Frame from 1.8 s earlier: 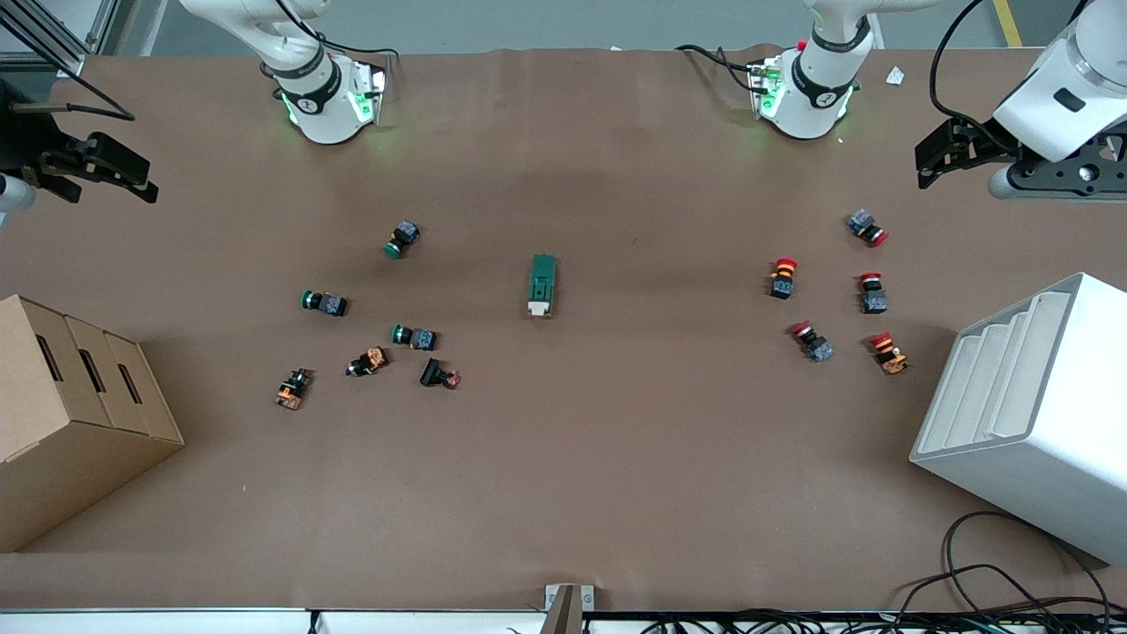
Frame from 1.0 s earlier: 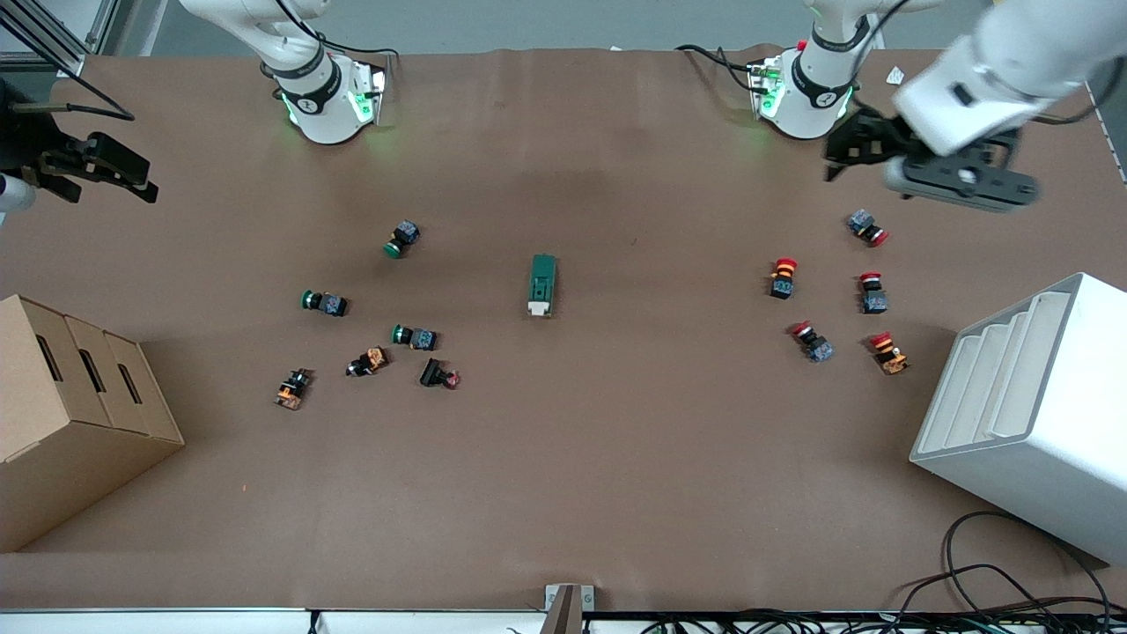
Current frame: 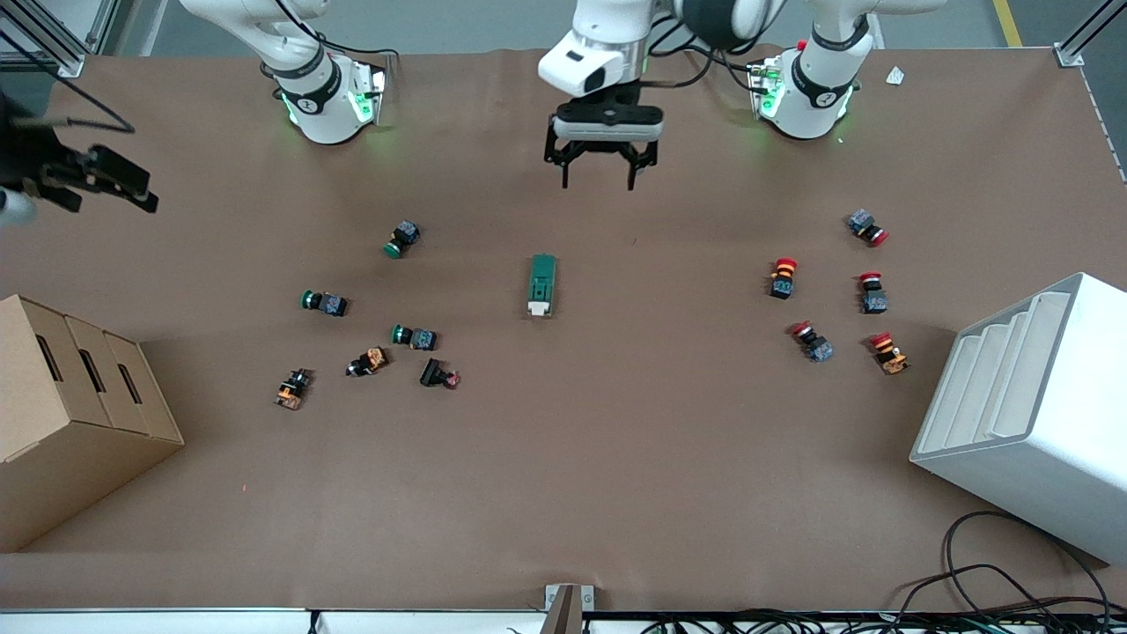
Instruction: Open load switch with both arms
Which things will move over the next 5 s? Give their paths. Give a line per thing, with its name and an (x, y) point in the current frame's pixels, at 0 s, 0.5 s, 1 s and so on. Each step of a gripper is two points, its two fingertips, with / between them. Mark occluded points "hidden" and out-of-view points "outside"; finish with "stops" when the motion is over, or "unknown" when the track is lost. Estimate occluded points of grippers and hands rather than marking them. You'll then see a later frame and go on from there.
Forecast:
robot's left gripper: (567, 186)/(627, 187) (534, 199)/(585, 200) (533, 210)/(578, 209) (529, 230)/(572, 229) (520, 237)/(562, 239) (523, 259)/(565, 261) stops
robot's right gripper: (84, 208)/(155, 208) (129, 269)/(190, 271) (213, 275)/(269, 289) (369, 277)/(410, 313) (484, 284)/(503, 329) (517, 297)/(526, 342) (523, 269)/(535, 313) (521, 261)/(533, 305) (525, 239)/(537, 284) (522, 223)/(537, 267) (525, 220)/(540, 263)

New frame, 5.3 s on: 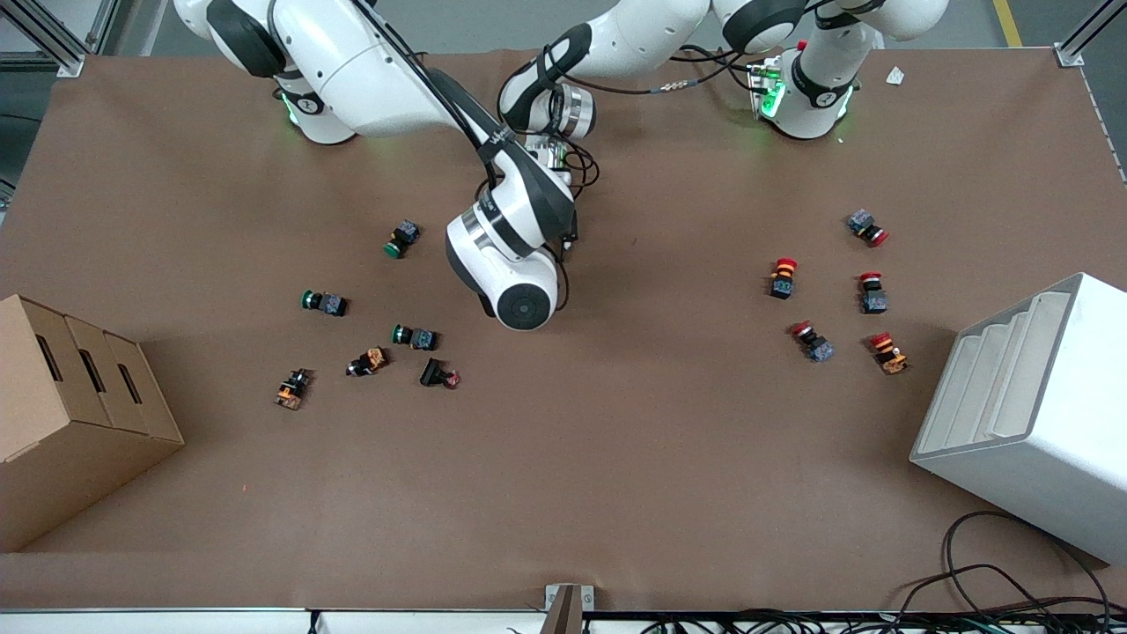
robot's left gripper: (518, 261)/(560, 262) (518, 260)/(560, 262) (518, 260)/(560, 262) (517, 261)/(559, 262) (517, 262)/(559, 264) (508, 269)/(552, 271) (486, 272)/(535, 268) (486, 276)/(543, 267) (531, 287)/(595, 278) (616, 280)/(685, 275) (853, 253)/(935, 257)
robot's right gripper: (523, 220)/(539, 262) (522, 221)/(538, 262) (521, 222)/(538, 263) (468, 256)/(496, 292) (360, 313)/(407, 337) (197, 353)/(255, 357) (131, 356)/(195, 355) (130, 355)/(195, 354) (105, 339)/(172, 339) (90, 320)/(158, 321) (91, 317)/(156, 318)

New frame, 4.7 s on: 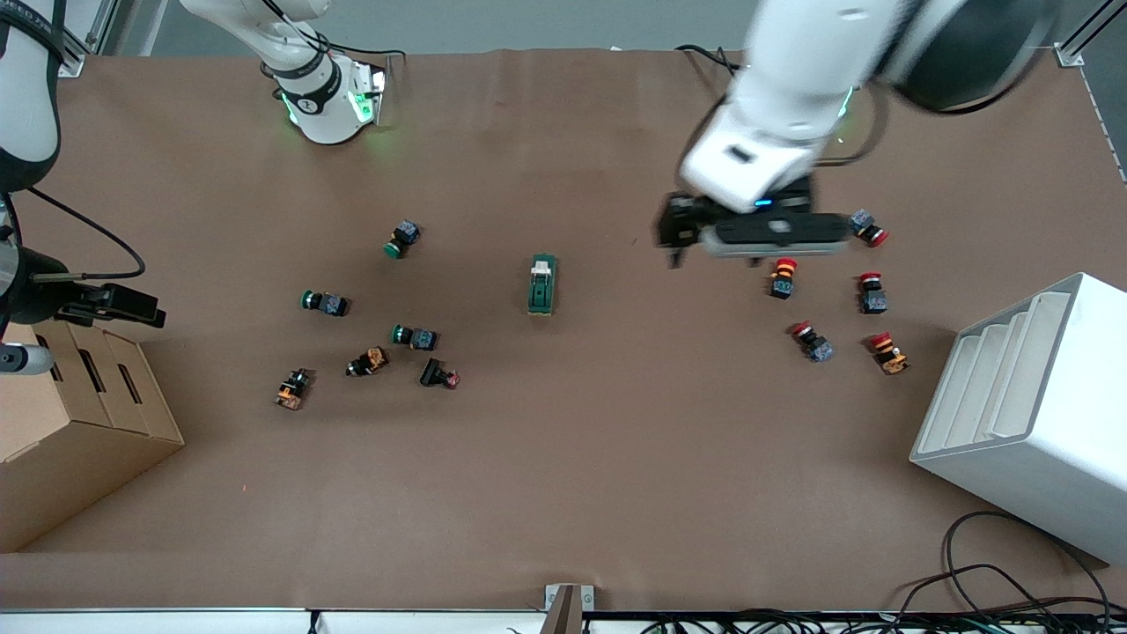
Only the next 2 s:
robot's left gripper: (672, 264)/(744, 263) (912, 244)/(995, 248) (952, 217)/(1030, 219) (926, 181)/(1004, 184) (928, 182)/(1006, 185)
robot's right gripper: (94, 320)/(160, 321) (92, 308)/(156, 309) (50, 278)/(115, 281) (64, 274)/(133, 273) (68, 263)/(138, 262)

